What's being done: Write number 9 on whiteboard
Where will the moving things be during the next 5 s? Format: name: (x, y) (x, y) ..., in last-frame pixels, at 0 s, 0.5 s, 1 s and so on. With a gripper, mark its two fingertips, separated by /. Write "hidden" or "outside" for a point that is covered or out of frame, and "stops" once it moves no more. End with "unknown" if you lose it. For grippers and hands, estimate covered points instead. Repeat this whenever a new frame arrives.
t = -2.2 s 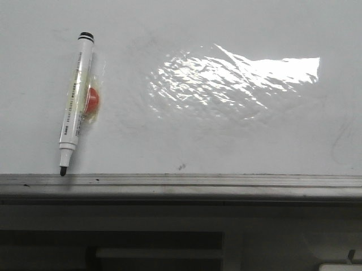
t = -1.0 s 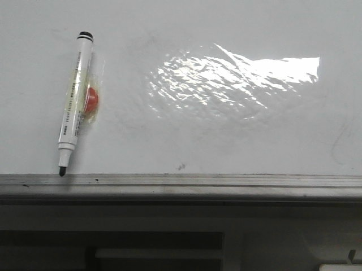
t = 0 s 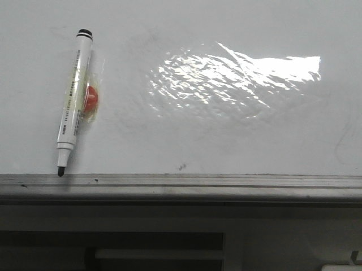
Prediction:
white marker with taped red magnet: (76, 102) (76, 102) (76, 102) (76, 102) (76, 102) (76, 102) (76, 102) (80, 102) (109, 105) (158, 69) (165, 82)
left gripper: outside outside outside outside (47, 99)/(33, 95) (65, 121)/(50, 116) (99, 148)/(78, 141) (88, 134)/(71, 130) (108, 145)/(87, 134) (148, 128)/(126, 102) (156, 142)/(133, 110)
right gripper: outside outside outside outside outside outside outside outside outside (219, 15)/(258, 18) (161, 49)/(211, 48)

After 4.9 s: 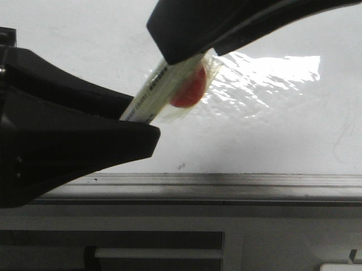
white marker with taped red magnet: (165, 81) (163, 84) (189, 39) (220, 11) (212, 24) (232, 12) (228, 58) (162, 85) (159, 85) (140, 81) (116, 90)
left gripper: (156, 141)/(134, 110) (154, 143)/(132, 112) (113, 112)/(90, 89) (66, 77)/(41, 62) (58, 53)/(31, 40) (62, 56)/(36, 40) (89, 84)/(66, 54) (135, 138)/(113, 101) (158, 134)/(134, 105) (145, 123)/(122, 108) (128, 121)/(105, 114)
right gripper: (161, 48)/(212, 47) (164, 54)/(205, 52) (167, 34)/(205, 34) outside (211, 2)/(237, 2) outside (231, 25)/(263, 27) (158, 54)/(198, 55) (155, 52)/(195, 54) (136, 44)/(194, 53) (113, 38)/(198, 54)

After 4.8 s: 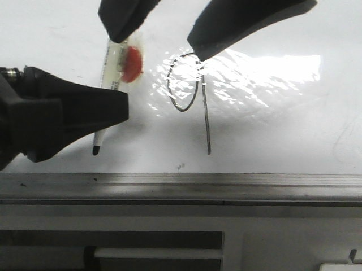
white marker with taped red magnet: (115, 74) (117, 106) (114, 104) (111, 88) (98, 92) (104, 92) (111, 104) stops
left gripper: (127, 106)/(105, 100) (128, 136)/(104, 127) (126, 132)/(101, 123) (123, 116)/(97, 107) (109, 120)/(85, 111) (117, 123)/(94, 113) (129, 115)/(97, 104) outside outside outside outside
right gripper: (111, 34)/(196, 51) (117, 43)/(200, 58) (120, 49)/(204, 61) (123, 51)/(205, 64) (123, 51)/(205, 64) (122, 51)/(204, 64) (121, 51)/(204, 64) outside outside outside outside

